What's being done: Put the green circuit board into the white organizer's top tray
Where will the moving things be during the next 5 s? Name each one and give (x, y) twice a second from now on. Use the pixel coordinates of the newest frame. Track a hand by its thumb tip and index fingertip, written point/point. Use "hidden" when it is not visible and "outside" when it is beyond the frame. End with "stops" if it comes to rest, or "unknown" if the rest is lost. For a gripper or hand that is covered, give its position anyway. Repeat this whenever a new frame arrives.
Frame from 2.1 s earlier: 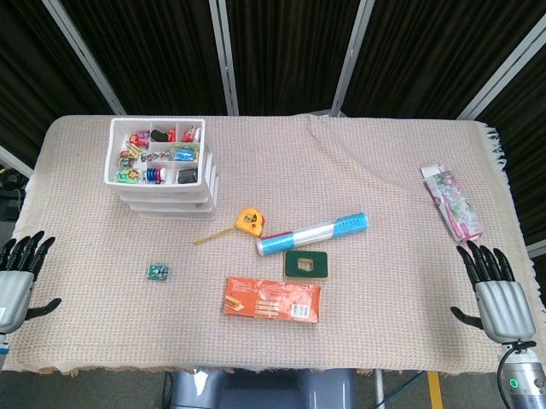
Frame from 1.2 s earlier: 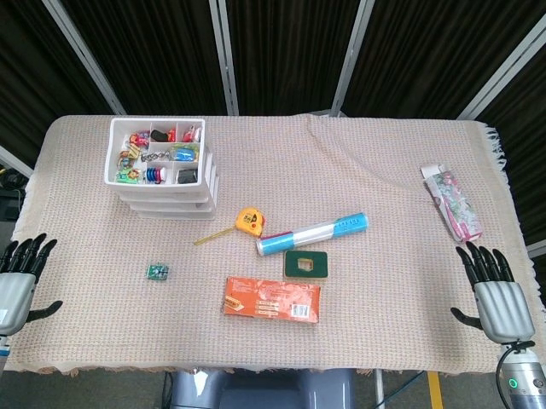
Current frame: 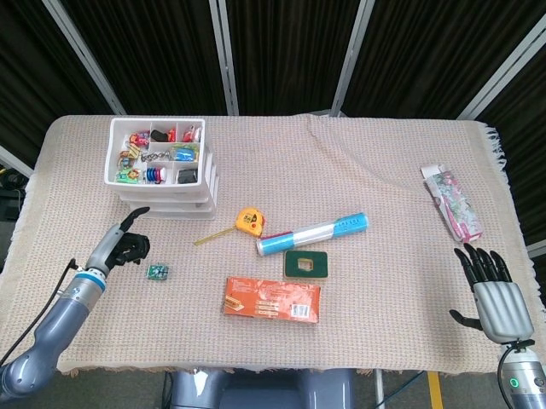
left robot hand: (143, 255)/(149, 209) (154, 249)/(163, 203) (161, 247)/(173, 202) (163, 241)/(175, 199) (167, 240)/(177, 199) (170, 241)/(181, 201) (169, 247)/(181, 209) (162, 250)/(175, 218) (153, 248)/(164, 212) (145, 246)/(154, 200) (133, 233)/(142, 201)

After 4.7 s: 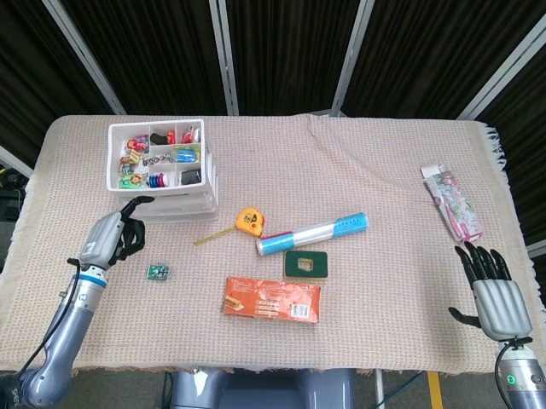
clear plastic drawer: (164, 182) (164, 182) (164, 185) (164, 189) (164, 197) (164, 208) stops
left robot hand: (142, 243)/(154, 199) (127, 227)/(134, 202) (131, 234)/(139, 208) (134, 240)/(143, 214) (136, 250)/(147, 225) (136, 262)/(149, 237) (140, 269)/(155, 244) (143, 277)/(152, 252) (135, 285)/(141, 264) (133, 290)/(139, 271) (140, 288)/(146, 269)

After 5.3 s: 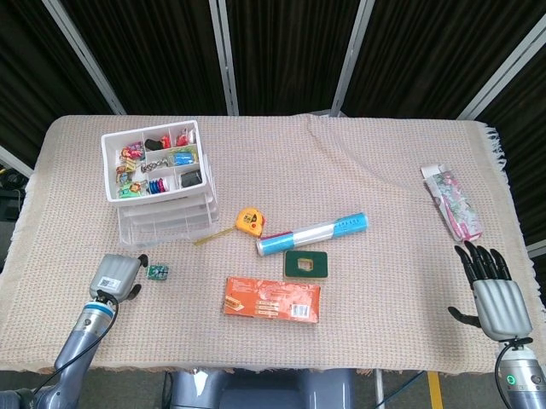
green circuit board: (157, 272) (157, 272) (158, 272) (161, 276) (168, 280) (179, 276) (176, 237) (167, 220) (172, 225) stops
left robot hand: (140, 286)/(145, 266) (145, 285)/(151, 262) (149, 284)/(155, 262) (154, 284)/(158, 266) (160, 287)/(164, 271) (171, 283)/(177, 266) (169, 245)/(174, 228) (160, 228)/(164, 210) (159, 234)/(164, 209) (164, 232)/(178, 218) (160, 263)/(170, 256)

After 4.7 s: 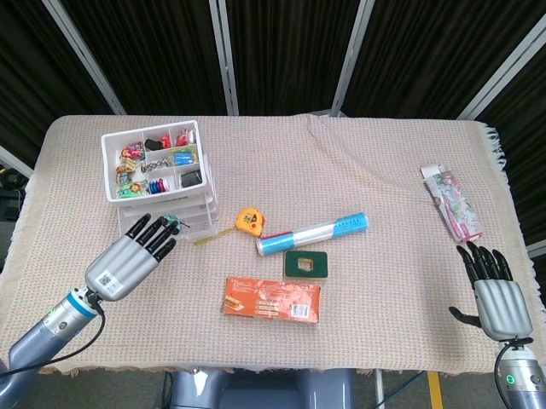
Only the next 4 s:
green circuit board: (172, 225) (172, 225) (174, 226) (171, 225) (170, 222) (170, 207) (171, 198) hidden hidden
clear plastic drawer: (165, 212) (165, 212) (166, 215) (165, 213) (164, 209) (163, 197) (162, 186) (161, 181) (161, 181)
left robot hand: (162, 251)/(175, 241) (159, 270)/(168, 264) (168, 274)/(181, 255) (178, 282)/(191, 262) (172, 271)/(183, 250) (163, 254)/(171, 234) (154, 241)/(161, 221) (147, 241)/(155, 224) (145, 250)/(155, 239)

